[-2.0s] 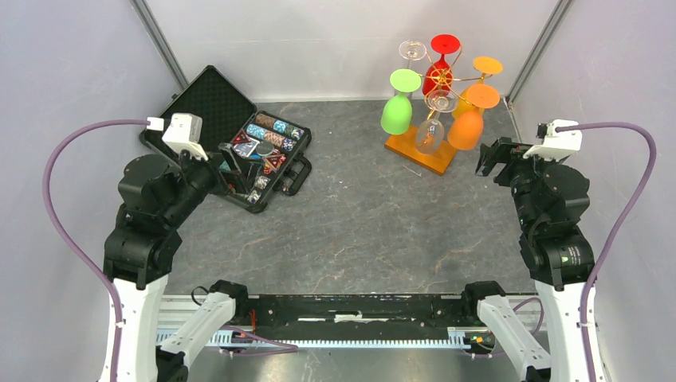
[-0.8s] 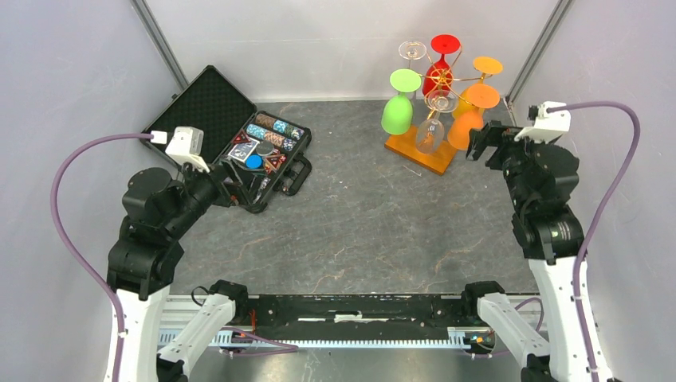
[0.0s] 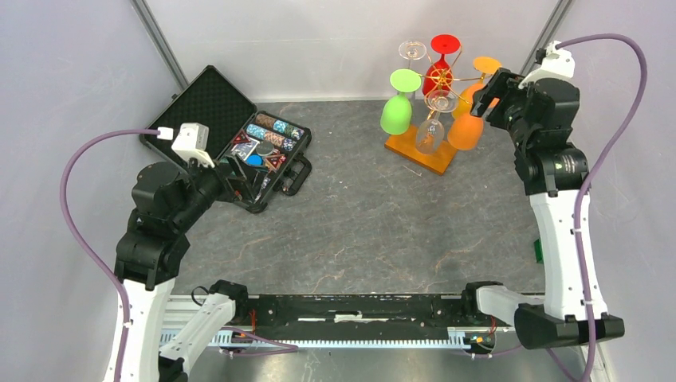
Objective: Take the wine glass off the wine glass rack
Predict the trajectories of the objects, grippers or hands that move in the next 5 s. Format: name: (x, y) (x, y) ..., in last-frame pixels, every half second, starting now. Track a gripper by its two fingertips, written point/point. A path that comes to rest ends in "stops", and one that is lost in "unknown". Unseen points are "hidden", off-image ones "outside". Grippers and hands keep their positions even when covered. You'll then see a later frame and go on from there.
clear wine glass: (433, 125) (433, 125) (433, 125) (433, 124) (443, 118) (444, 122) (440, 120) (437, 117) (438, 114) (446, 120) (450, 133)
robot's left gripper: (236, 165)/(267, 166) (237, 165)/(268, 166) (238, 162)/(269, 163) (239, 160)/(270, 161) (239, 161)/(270, 161) (238, 161)/(269, 162) (238, 162)/(269, 162) (238, 162)/(269, 163) (238, 161)/(269, 161) (239, 162)/(270, 162) (252, 161)/(280, 165)
robot's right gripper: (477, 93)/(507, 101) (445, 122)/(458, 132) (449, 102)/(457, 114) (451, 104)/(453, 109) (454, 103)/(454, 103) (450, 106)/(450, 106) (443, 104)/(443, 104) (441, 98)/(441, 98) (453, 94)/(453, 94) (467, 103)/(467, 103) (469, 121)/(469, 121)

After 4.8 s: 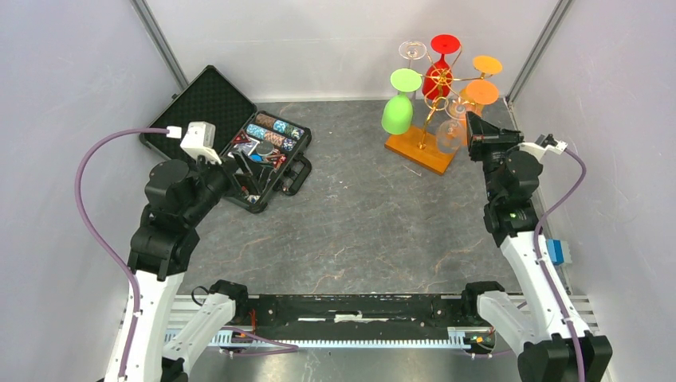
clear wine glass: (453, 128) (443, 141) (434, 155) (428, 161) (426, 160) (422, 158) (396, 145) (371, 142) (360, 146) (349, 147) (345, 146)
robot's left gripper: (242, 162)/(272, 163) (288, 162)/(307, 173) (373, 171)/(383, 201) (411, 152)/(417, 174) (427, 162)/(430, 177) (432, 168)/(432, 168) (402, 138)/(402, 139) (365, 117)/(365, 117) (345, 117)/(345, 117) (334, 119)/(334, 119) (310, 141)/(319, 135)
robot's right gripper: (470, 113)/(470, 113) (466, 143)/(466, 143) (444, 165)/(444, 165) (439, 163)/(439, 163) (438, 162)/(438, 162) (442, 156)/(438, 164) (439, 160)/(441, 168) (411, 172)/(409, 177) (386, 168)/(383, 167) (372, 161)/(371, 161) (362, 158)/(362, 158)

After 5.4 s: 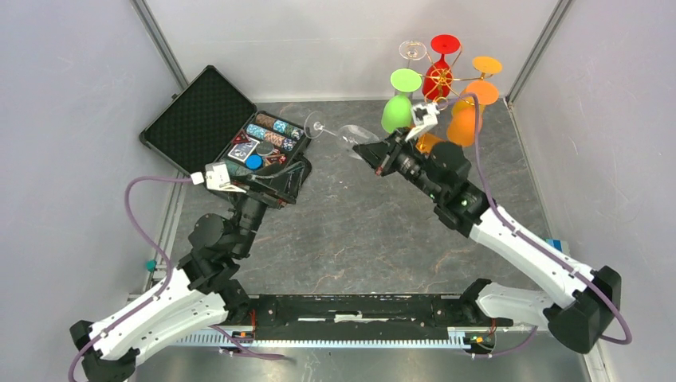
clear wine glass: (350, 138) (344, 147) (336, 161) (329, 171) stops
robot's left gripper: (281, 162)/(302, 161) (266, 172)/(298, 172) (246, 178)/(281, 175) (230, 180)/(265, 174) (233, 181)/(268, 175) (233, 181)/(269, 175) (249, 178)/(283, 177) (267, 175)/(298, 179) (279, 176)/(310, 182) stops
robot's right gripper: (356, 145)/(356, 145) (338, 167)/(338, 167) (332, 174)/(332, 174) (329, 182)/(329, 182) (325, 181)/(326, 180) (317, 168)/(326, 158) (324, 133)/(343, 118) (415, 93)/(451, 84) (479, 91)/(514, 94) (493, 101)/(509, 111) (494, 93)/(507, 101)

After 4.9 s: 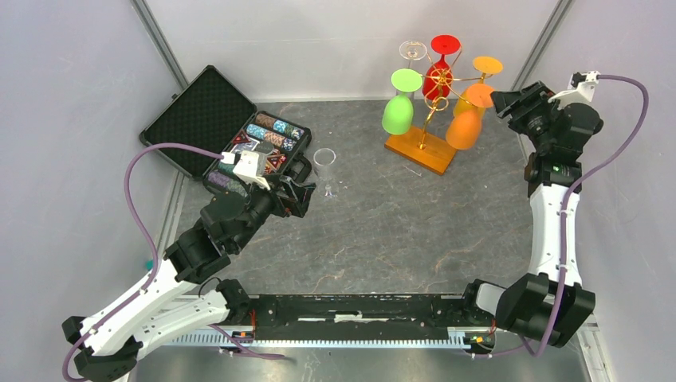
orange wine glass: (469, 118) (470, 118) (472, 115) (475, 108) (476, 108) (465, 104) (470, 103) (477, 101) (486, 110) (488, 139) (440, 173)
robot's left gripper: (283, 176)/(313, 183) (283, 176)/(313, 183) (283, 176)/(313, 182) (281, 175)/(311, 182) (279, 175)/(309, 181) (277, 174)/(307, 180) (276, 174)/(306, 180) (273, 175)/(303, 180) (272, 176)/(303, 181) (288, 177)/(317, 185) (340, 167)/(366, 179)
robot's right gripper: (495, 94)/(510, 103) (492, 100)/(498, 106) (490, 98)/(493, 102) (488, 97)/(488, 97) (491, 97)/(491, 97) (480, 95)/(480, 95) (480, 88)/(480, 88) (494, 88)/(494, 88) (505, 96)/(505, 96) (505, 126)/(505, 126) (455, 162)/(455, 162)

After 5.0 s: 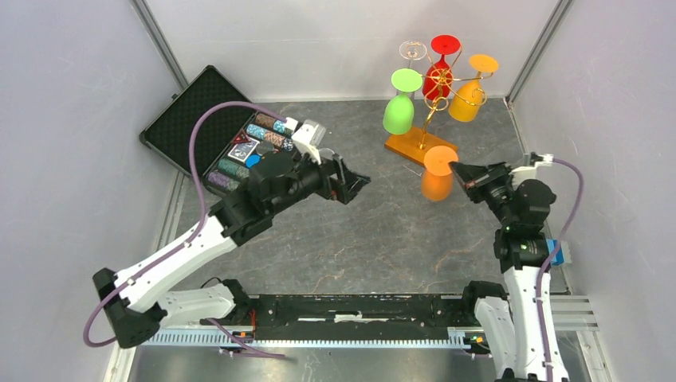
orange wine glass: (438, 174) (403, 178) (392, 180) (380, 167) (369, 155) (366, 151) (361, 153) (362, 151) (367, 139) (385, 159) (378, 174)
robot's left gripper: (343, 167)/(369, 178) (377, 183)/(394, 183) (392, 175)/(393, 174) (378, 166)/(378, 166) (355, 144)/(355, 144) (344, 142)/(344, 142) (328, 143)/(328, 143) (319, 140)/(319, 140) (324, 147)/(312, 140) (275, 168)/(301, 165) (260, 173)/(291, 172)
robot's right gripper: (451, 163)/(451, 163) (416, 171)/(416, 171) (406, 173)/(406, 173) (402, 169)/(408, 173) (394, 179)/(398, 177) (391, 185)/(389, 172) (387, 179)/(384, 172) (379, 172)/(379, 172) (377, 150)/(377, 150) (375, 172)/(375, 172) (372, 186)/(372, 186)

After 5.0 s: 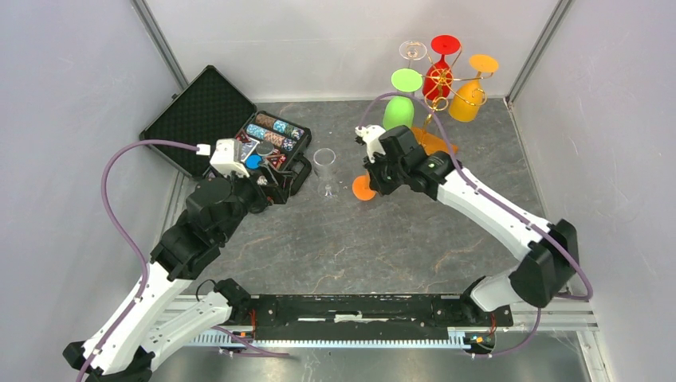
orange wine glass: (377, 174) (367, 181) stops
green wine glass: (400, 103) (400, 103) (400, 103) (400, 103) (400, 103) (400, 103) (400, 103) (401, 101) (400, 96) (397, 93) (394, 90)
robot's left gripper: (260, 173)/(290, 172) (261, 179)/(292, 180) (260, 181)/(291, 182) (259, 182)/(290, 182) (278, 169)/(307, 170) (341, 126)/(364, 120) (384, 94)/(399, 84) (401, 83)/(403, 81) stops
robot's right gripper: (371, 186)/(371, 186) (362, 189)/(362, 189) (360, 187)/(361, 187) (349, 175)/(357, 169) (361, 155)/(378, 144) (425, 151)/(446, 147) (446, 160)/(466, 158) (450, 165)/(468, 164) stops

